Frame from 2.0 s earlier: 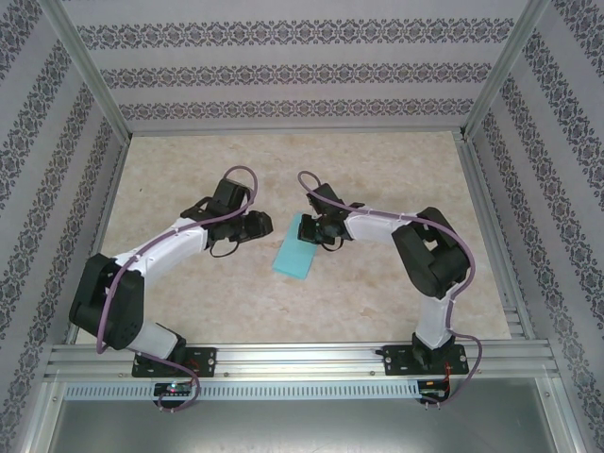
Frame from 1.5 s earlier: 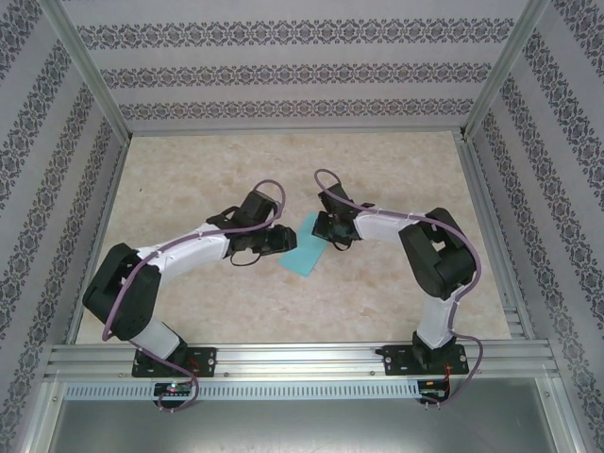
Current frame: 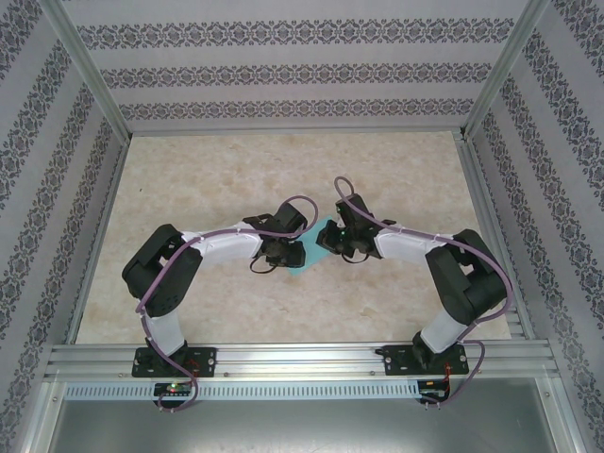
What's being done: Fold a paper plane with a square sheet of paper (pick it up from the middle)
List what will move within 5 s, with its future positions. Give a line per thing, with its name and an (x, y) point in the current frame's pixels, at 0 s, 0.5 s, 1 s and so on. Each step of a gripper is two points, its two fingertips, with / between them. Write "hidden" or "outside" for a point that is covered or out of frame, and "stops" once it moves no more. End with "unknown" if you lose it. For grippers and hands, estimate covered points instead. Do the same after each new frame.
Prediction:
robot's left gripper: (293, 262)/(299, 262) (305, 262)/(308, 262) (307, 264)/(308, 264) (305, 264)/(307, 264) (305, 265)/(306, 265) (305, 265)/(306, 265) (305, 265)/(306, 265) (305, 265)/(306, 264) (311, 260)/(311, 260) stops
robot's right gripper: (318, 242)/(319, 243) (316, 255)/(316, 255) (315, 255)/(315, 255) (316, 255)/(316, 255) (332, 246)/(332, 246) (351, 237)/(351, 237) (331, 244)/(331, 244) (322, 248)/(322, 248) stops

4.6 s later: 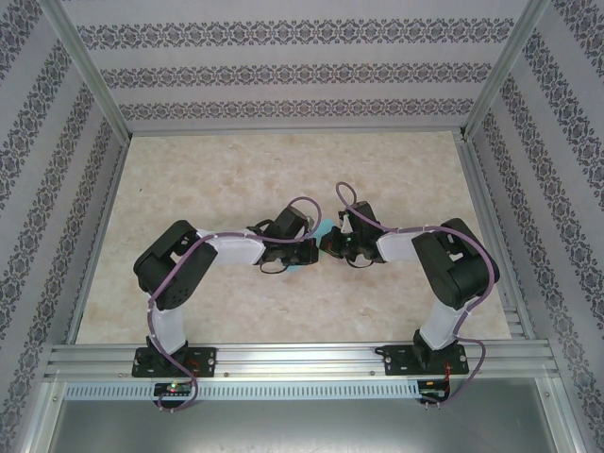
robot's left gripper: (315, 257)/(315, 257) (313, 259)/(313, 259) (304, 262)/(305, 262) (297, 269)/(298, 269) (290, 269)/(290, 269) (293, 257)/(294, 257) (295, 266)/(296, 266) (294, 268)/(294, 268) (293, 268)/(294, 268) (293, 268)/(294, 268) (293, 249)/(305, 245)
robot's right gripper: (319, 248)/(320, 248) (320, 248)/(320, 248) (321, 248)/(321, 248) (321, 248)/(321, 248) (321, 248)/(321, 248) (321, 248)/(321, 248) (321, 248)/(322, 248) (309, 256)/(309, 256) (306, 260)/(306, 260) (344, 239)/(344, 239) (339, 234)/(345, 236)

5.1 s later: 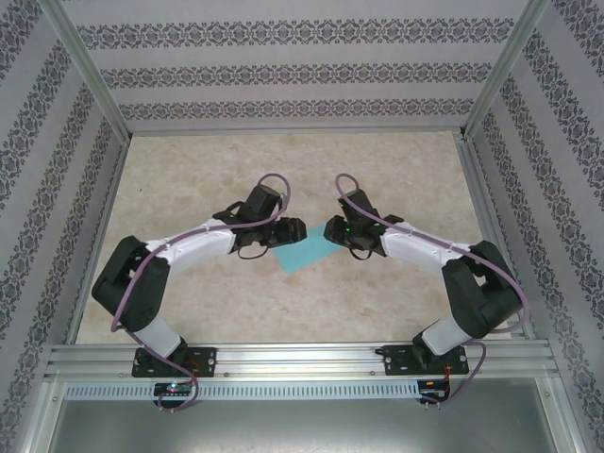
turquoise folded paper: (308, 246) (304, 248) (291, 250) (285, 254) (287, 253) (296, 252) stops
robot's left gripper: (289, 239)/(303, 235) (240, 236)/(262, 228) (235, 244)/(259, 234) (232, 257)/(257, 246) (225, 252)/(250, 241) (231, 254)/(255, 243) (260, 263)/(278, 257) (269, 274)/(288, 267) (274, 276)/(291, 270) (277, 273)/(294, 266) (277, 272)/(295, 266)
robot's right gripper: (329, 233)/(338, 236) (318, 235)/(333, 240) (290, 232)/(304, 231) (281, 236)/(290, 237) (277, 265)/(281, 265) (295, 260)/(306, 259) (300, 230)/(313, 232) (303, 227)/(314, 230) stops

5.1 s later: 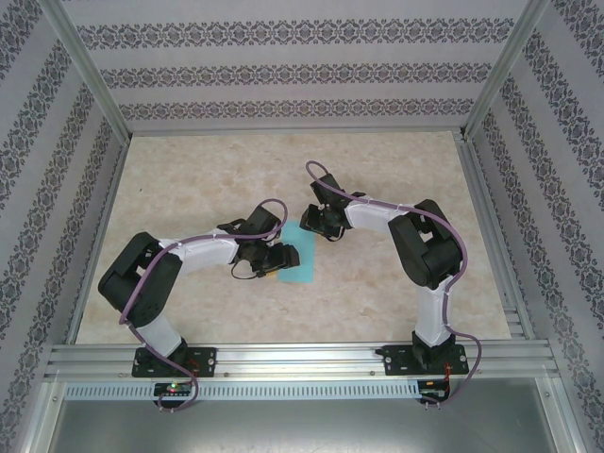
robot's left gripper: (277, 272)/(295, 265) (278, 272)/(296, 266) (283, 271)/(300, 265) (277, 261)/(298, 256) (279, 263)/(297, 260) (279, 264)/(297, 260) (284, 272)/(301, 268) (285, 272)/(301, 268) (290, 266)/(305, 262) (276, 249)/(292, 245) (239, 259)/(259, 248)
robot's right gripper: (305, 227)/(315, 231) (305, 227)/(315, 231) (305, 227)/(315, 231) (305, 227)/(315, 231) (305, 227)/(315, 231) (305, 228)/(315, 231) (305, 228)/(315, 231) (305, 228)/(315, 232) (305, 228)/(314, 232) (302, 226)/(316, 230) (286, 251)/(312, 244)

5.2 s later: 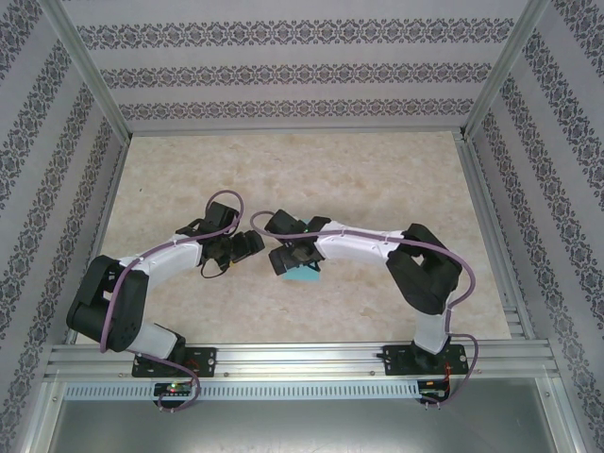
robot's left gripper: (238, 259)/(259, 248) (237, 261)/(258, 249) (239, 262)/(260, 249) (266, 257)/(283, 246) (284, 245)/(296, 236) (287, 248)/(296, 240) (288, 248)/(296, 242) (288, 248)/(296, 242) (288, 255)/(297, 249) (289, 258)/(296, 253) (290, 253)/(297, 248)
robot's right gripper: (282, 264)/(310, 252) (285, 270)/(313, 259) (289, 267)/(314, 259) (293, 258)/(311, 257) (292, 257)/(309, 256) (290, 258)/(309, 256) (300, 241)/(317, 241) stops

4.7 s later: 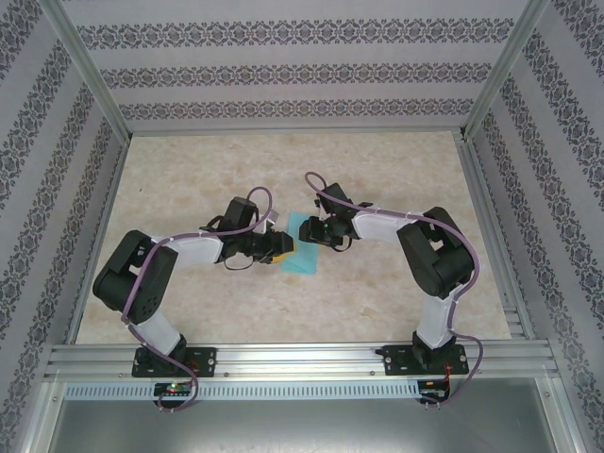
robot's left gripper: (290, 255)/(296, 250) (292, 256)/(298, 252) (286, 260)/(289, 258) (284, 260)/(289, 257) (292, 259)/(298, 255) (292, 258)/(298, 255) (300, 254)/(306, 249) (300, 252)/(309, 246) stops
robot's right gripper: (302, 238)/(314, 241) (304, 238)/(314, 241) (302, 242)/(309, 243) (301, 260)/(306, 261) (304, 257)/(307, 258) (309, 248)/(313, 249) (309, 249)/(312, 250) (312, 248)/(317, 250) (315, 242)/(323, 245) (309, 243)/(315, 245) (310, 244)/(311, 244)

